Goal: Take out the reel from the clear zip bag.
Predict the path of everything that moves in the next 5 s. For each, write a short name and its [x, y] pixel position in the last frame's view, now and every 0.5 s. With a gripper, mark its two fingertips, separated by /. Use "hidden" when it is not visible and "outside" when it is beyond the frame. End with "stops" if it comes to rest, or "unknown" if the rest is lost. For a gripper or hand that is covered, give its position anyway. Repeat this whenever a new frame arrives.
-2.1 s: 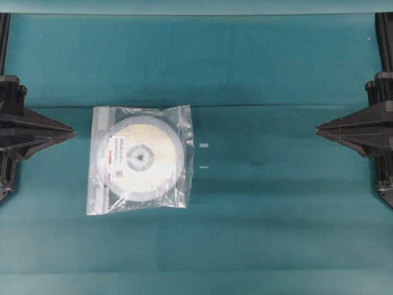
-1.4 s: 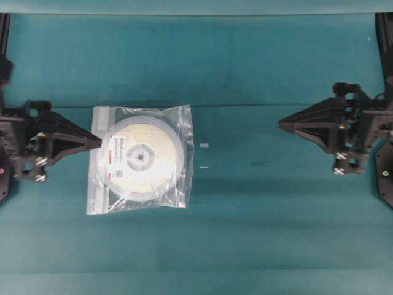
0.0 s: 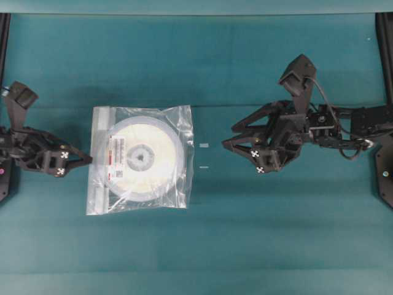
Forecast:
white component reel: [141, 159] [141, 159] [145, 158] [148, 158] [150, 158] [150, 158] [149, 158] [142, 160] [142, 162] [162, 162] [189, 162]
robot's left gripper: [79, 146]/[94, 159] [89, 148]/[103, 158] [102, 150]/[103, 151] stops
robot's right gripper: [221, 146]/[235, 124] [219, 146]/[234, 126] [220, 147]/[235, 126] [220, 151]/[236, 131] [191, 157]/[212, 142] [174, 158]/[196, 143] [172, 158]/[194, 145] [166, 160]/[183, 149] [175, 156]/[179, 153] [195, 155]/[199, 153] [225, 155]/[228, 153]

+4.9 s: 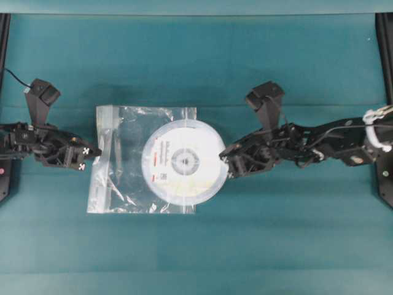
white component reel: [185, 162] [206, 161] [216, 160] [225, 162] [236, 163] [243, 163] stops
robot's left gripper: [101, 150]/[102, 150] [101, 150]/[102, 150] [101, 150]/[102, 150] [101, 150]/[102, 150] [100, 150]/[101, 151] [100, 150]/[101, 151] [101, 150]/[101, 151] [101, 150]/[101, 151] [101, 150]/[102, 150] [101, 150]/[102, 151] [94, 144]/[112, 157]
robot's right gripper: [220, 155]/[224, 153] [242, 154]/[245, 152] [252, 154]/[256, 152] [260, 156]/[263, 154] [272, 158]/[275, 156] [281, 158]/[285, 156] [281, 158]/[285, 156] [281, 158]/[285, 156] [272, 162]/[295, 154] stops

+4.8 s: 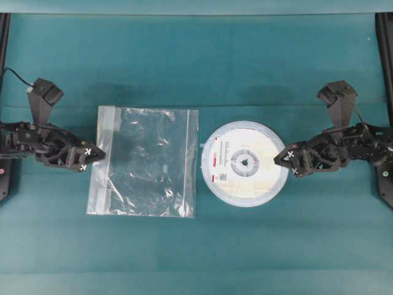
robot's left gripper: [95, 146]/[108, 155] [94, 143]/[110, 155] [88, 136]/[103, 151] [80, 125]/[90, 145] [80, 123]/[87, 149] [83, 124]/[86, 159] stops
robot's right gripper: [271, 160]/[294, 152] [273, 160]/[295, 152] [278, 155]/[298, 147] [289, 156]/[302, 139] [309, 160]/[313, 130] [316, 167]/[316, 129] stops

